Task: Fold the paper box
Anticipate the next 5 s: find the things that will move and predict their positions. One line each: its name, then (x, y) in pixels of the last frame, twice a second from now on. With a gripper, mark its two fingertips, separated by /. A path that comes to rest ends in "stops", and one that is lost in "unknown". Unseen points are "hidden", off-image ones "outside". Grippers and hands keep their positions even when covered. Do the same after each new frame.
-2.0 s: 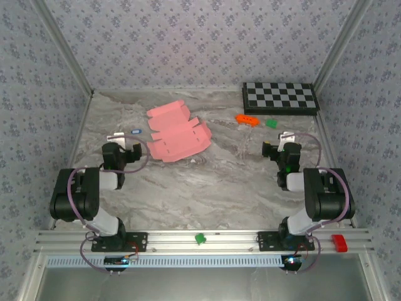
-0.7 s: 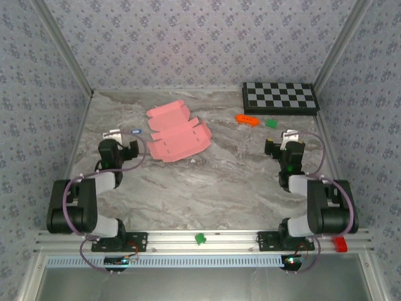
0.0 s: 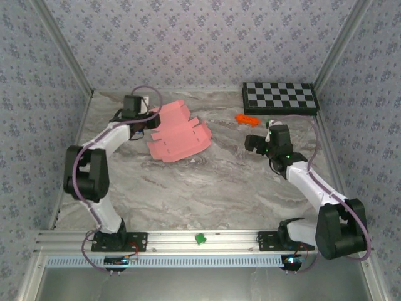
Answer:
pink paper box: (177, 133) (177, 133) (181, 136) (195, 148) (194, 149) (194, 149) (190, 154) (196, 159) (195, 161) (196, 163) (199, 167)
robot's left gripper: (152, 120)/(157, 119) (170, 133)/(170, 133) (175, 144)/(175, 144) (196, 158)/(197, 158) (184, 132)/(184, 132) (176, 137)/(176, 137) (170, 151)/(170, 151) (179, 175)/(179, 175) (184, 166)/(184, 166) (183, 167)/(183, 167) (189, 173)/(190, 173)
robot's right gripper: (251, 139)/(272, 142) (240, 146)/(260, 148) (236, 150)/(252, 151) (230, 155)/(240, 155) (216, 151)/(217, 151) (209, 158)/(209, 158) (212, 157)/(212, 157) (210, 148)/(210, 148) (206, 145)/(206, 145) (209, 150)/(209, 150) (210, 151)/(210, 151)

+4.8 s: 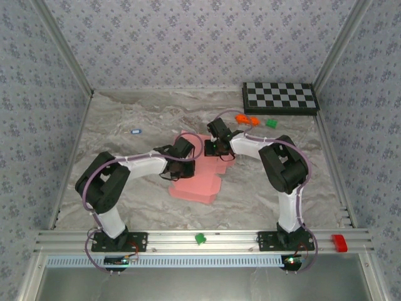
robot's left gripper: (190, 173)/(190, 173) (184, 152)/(187, 151) (178, 133)/(187, 132) (178, 132)/(186, 131) (181, 133)/(188, 133) (186, 132)/(192, 132) (193, 133)/(199, 133) (193, 134)/(199, 134) (171, 136)/(182, 136) (169, 155)/(180, 152) (174, 160)/(183, 157)

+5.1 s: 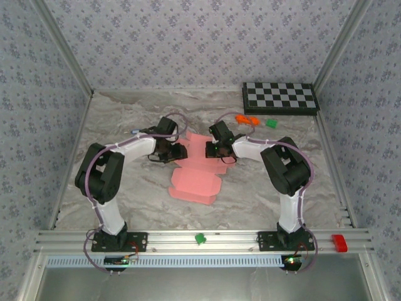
robot's left gripper: (175, 159)/(184, 157) (181, 158)/(188, 157) (186, 161)/(193, 160) (182, 157)/(189, 157) (191, 166)/(192, 166) (191, 172)/(192, 172) (188, 168)/(189, 168) stops
robot's right gripper: (210, 152)/(210, 152) (210, 152)/(210, 152) (210, 152)/(210, 152) (211, 152)/(211, 152) (213, 154)/(214, 154) (216, 158)/(216, 158) (220, 160)/(224, 160) (224, 141)/(233, 140) (223, 146)/(230, 145) (222, 148)/(228, 148) (223, 151)/(226, 150)

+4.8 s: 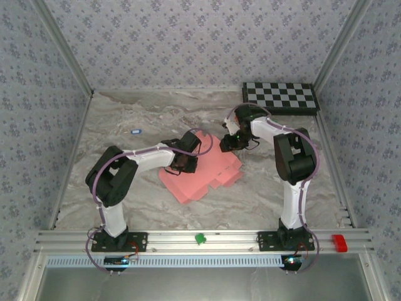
pink paper box: (200, 166) (202, 163) (203, 160) (206, 157) (209, 153) stops
robot's left gripper: (188, 167)/(189, 168) (188, 167)/(189, 167) (171, 165)/(174, 165) (179, 171)/(180, 171) (186, 170)/(187, 170) (187, 169)/(188, 169) (187, 168)/(189, 168) (161, 155)/(172, 152) (154, 139)/(167, 135) (167, 137)/(178, 136) (173, 137)/(183, 137)
robot's right gripper: (222, 151)/(228, 150) (225, 149)/(225, 149) (223, 141)/(223, 141) (217, 131)/(217, 131) (212, 129)/(212, 129) stops

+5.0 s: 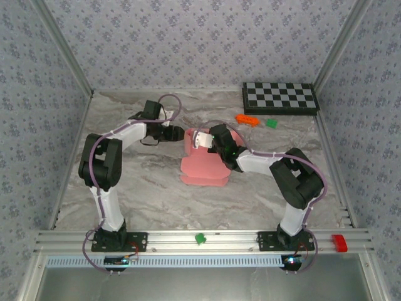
robot's left gripper: (174, 137)/(183, 137) (177, 142)/(185, 142) (182, 141)/(189, 142) (185, 142)/(193, 144) (186, 143)/(193, 144) (185, 146)/(191, 147) (184, 145)/(190, 147) (186, 145)/(191, 147) (187, 144)/(193, 147) (186, 145)/(192, 147) (183, 144)/(190, 145)

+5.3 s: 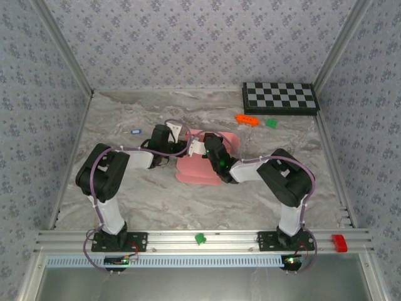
pink paper box: (206, 156) (206, 156) (206, 156) (202, 156) (197, 156) stops
robot's left gripper: (184, 144)/(190, 145) (186, 143)/(191, 144) (187, 143)/(188, 143) (184, 142)/(184, 142) (173, 141)/(174, 141) (169, 149)/(169, 149) stops
robot's right gripper: (207, 134)/(207, 134) (207, 134)/(207, 134) (207, 134)/(207, 133) (202, 139)/(207, 124) (198, 128)/(213, 113) (206, 121)/(223, 114) (210, 126)/(217, 124) (210, 126)/(212, 125) (206, 131)/(207, 130) (201, 134)/(202, 134) (209, 130)/(210, 130)

